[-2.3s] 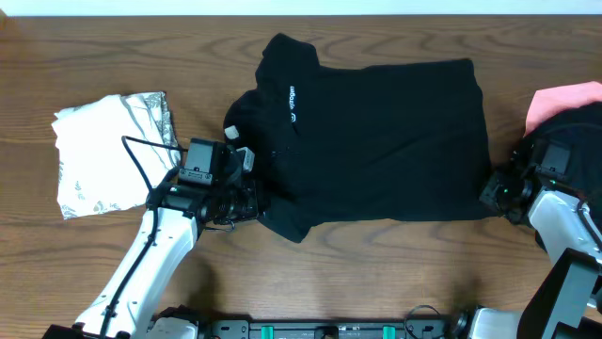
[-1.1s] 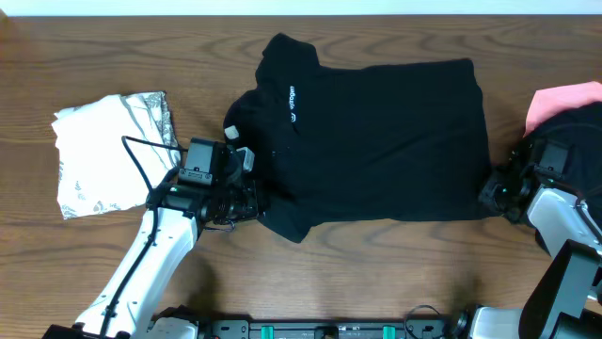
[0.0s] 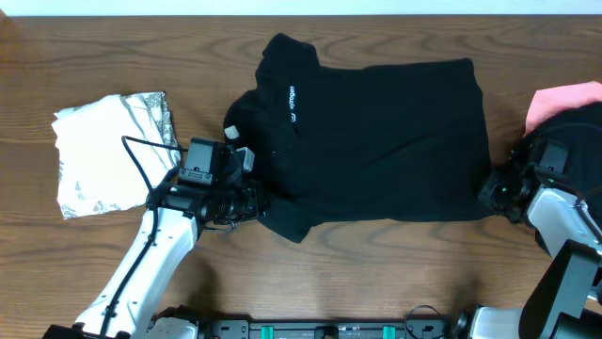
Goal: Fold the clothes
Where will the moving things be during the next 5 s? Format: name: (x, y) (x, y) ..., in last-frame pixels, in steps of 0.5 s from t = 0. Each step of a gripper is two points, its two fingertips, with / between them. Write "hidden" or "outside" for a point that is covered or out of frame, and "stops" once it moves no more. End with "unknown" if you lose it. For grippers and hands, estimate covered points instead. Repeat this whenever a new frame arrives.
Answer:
black polo shirt with white logo: (360, 141) (360, 141) (360, 141) (360, 141) (360, 141) (360, 139) (360, 130) (361, 119) stops
robot's left gripper: (268, 204)/(268, 204) (268, 204)/(268, 204) (268, 204)/(268, 204) (268, 204)/(268, 204) (268, 204)/(268, 204) (264, 196)/(265, 196) (252, 164)/(253, 164) (242, 132)/(242, 132) (246, 113)/(247, 112) (252, 122)/(253, 122) (221, 129)/(254, 122)
robot's right gripper: (485, 193)/(488, 195) (486, 188)/(491, 191) (484, 190)/(490, 194) (484, 191)/(490, 194) (487, 193)/(487, 193) (490, 184)/(490, 184) (502, 158)/(502, 158) (510, 137)/(510, 137) (496, 116)/(496, 116) (498, 122)/(498, 122) (494, 131)/(503, 136)

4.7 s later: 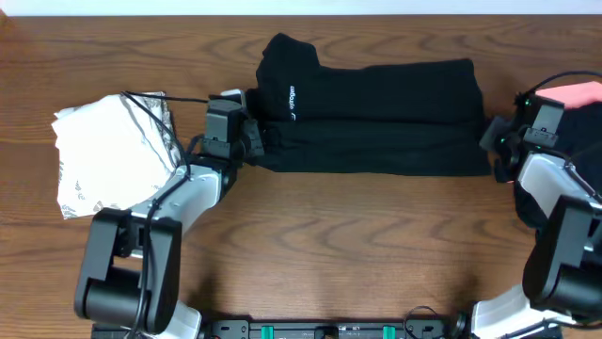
black polo shirt with white logo: (358, 116) (358, 116) (358, 116) (358, 116) (358, 116) (357, 116) (355, 116) (353, 116) (351, 116) (349, 117) (347, 127)
robot's left gripper: (249, 128)/(252, 127) (210, 129)/(243, 121) (249, 142)/(250, 142) (259, 150)/(260, 150) (226, 143)/(243, 142) (233, 151)/(247, 146) (244, 145)/(245, 145) (220, 149)/(221, 149) (204, 154)/(206, 153) (203, 163)/(205, 162) (203, 176)/(206, 174)
robot's right gripper: (495, 131)/(496, 131) (496, 133)/(504, 137) (475, 144)/(481, 146) (469, 148)/(473, 150) (464, 155)/(469, 157) (464, 155)/(469, 156) (464, 155)/(469, 157) (464, 155)/(469, 157) (464, 155)/(469, 157) (464, 159)/(468, 160) (465, 179)/(468, 180)

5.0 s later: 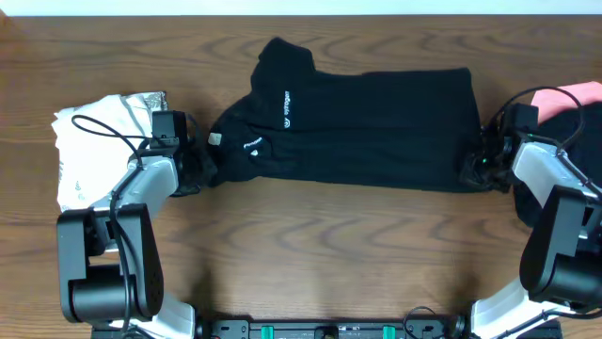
black polo shirt with white logo: (347, 127) (347, 133) (347, 137) (347, 137) (347, 137) (347, 137) (347, 137) (348, 137) (346, 144) (345, 153) (345, 153)
robot's left gripper: (203, 176)/(206, 174) (198, 187)/(203, 184) (198, 154)/(206, 152) (267, 140)/(274, 140) (263, 163)/(269, 163) (250, 144)/(267, 145) (241, 127)/(261, 128) (245, 155)/(264, 155) (238, 178)/(257, 179) (232, 173)/(256, 173) (215, 76)/(246, 73)
robot's right gripper: (465, 179)/(468, 180) (470, 186)/(475, 188) (470, 185)/(476, 188) (470, 185)/(476, 188) (470, 185)/(476, 188) (472, 184)/(476, 186) (469, 145)/(477, 147) (449, 152)/(458, 154) (443, 166)/(457, 169) (441, 171)/(458, 175) (459, 84)/(491, 90)

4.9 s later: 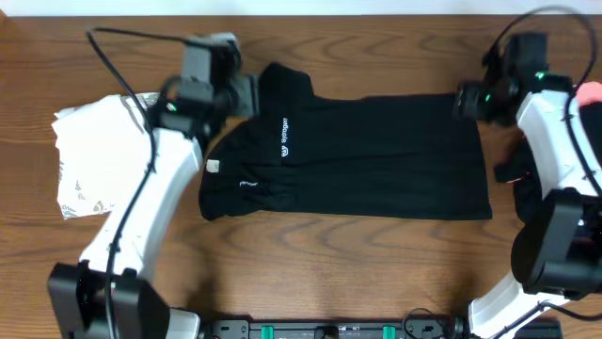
robot's left gripper: (221, 84)/(252, 83) (232, 66)/(256, 62) (249, 71)/(271, 68) (258, 71)/(281, 70) (269, 77)/(273, 76) (271, 80)/(273, 80) (269, 72)/(271, 72) (269, 72)/(271, 72) (269, 75)/(271, 75) (263, 89)/(263, 88) (262, 82)/(262, 82)
robot's right gripper: (454, 99)/(486, 105) (457, 73)/(487, 78) (441, 92)/(467, 98) (443, 93)/(470, 99) (456, 96)/(459, 97) (457, 98)/(457, 98) (465, 95)/(479, 99) (466, 91)/(481, 96) (463, 95)/(463, 95) (470, 103)/(470, 103) (478, 117)/(478, 117)

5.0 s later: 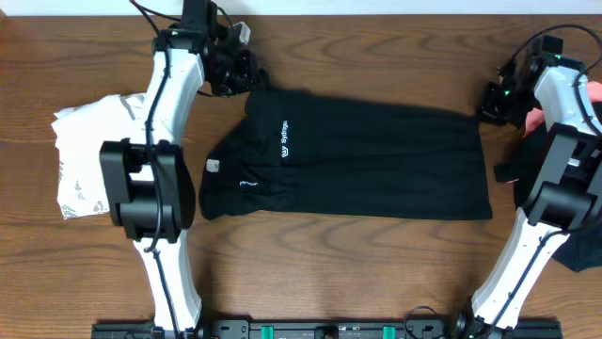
black polo shirt with white logo: (345, 158) (349, 162) (345, 170) (346, 175) (346, 178) (346, 178) (346, 178) (346, 178) (346, 178) (346, 178) (342, 183)
robot's left gripper: (262, 82)/(262, 82) (260, 98)/(261, 98) (256, 121)/(257, 120) (253, 149)/(253, 148) (252, 170)/(254, 169) (236, 180)/(254, 174) (233, 178)/(249, 174) (228, 139)/(239, 137) (277, 146)/(285, 146) (272, 174)/(280, 174) (254, 189)/(264, 188)
robot's right gripper: (478, 117)/(478, 117) (485, 117)/(485, 117) (493, 140)/(493, 140) (498, 147)/(498, 147) (500, 150)/(500, 150) (503, 154)/(506, 154) (509, 155)/(512, 156) (467, 144)/(469, 144) (448, 174)/(449, 175) stops

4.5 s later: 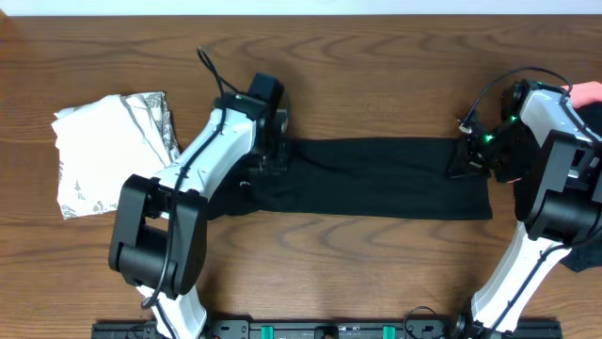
black polo shirt with white logo: (346, 178) (343, 183) (339, 188) (337, 191) (337, 191) (338, 189) stops
robot's left gripper: (274, 171)/(281, 172) (254, 189)/(264, 189) (253, 191)/(268, 190) (242, 207)/(272, 205) (243, 204)/(273, 202) (253, 188)/(283, 192) (250, 182)/(290, 188) (206, 147)/(251, 148) (193, 174)/(231, 169) (193, 172)/(230, 172) (200, 183)/(230, 181)
robot's right gripper: (447, 175)/(449, 176) (447, 175)/(449, 176) (448, 176)/(451, 177) (450, 177)/(453, 178) (451, 177)/(454, 178) (455, 180)/(458, 181) (472, 185)/(475, 187) stops

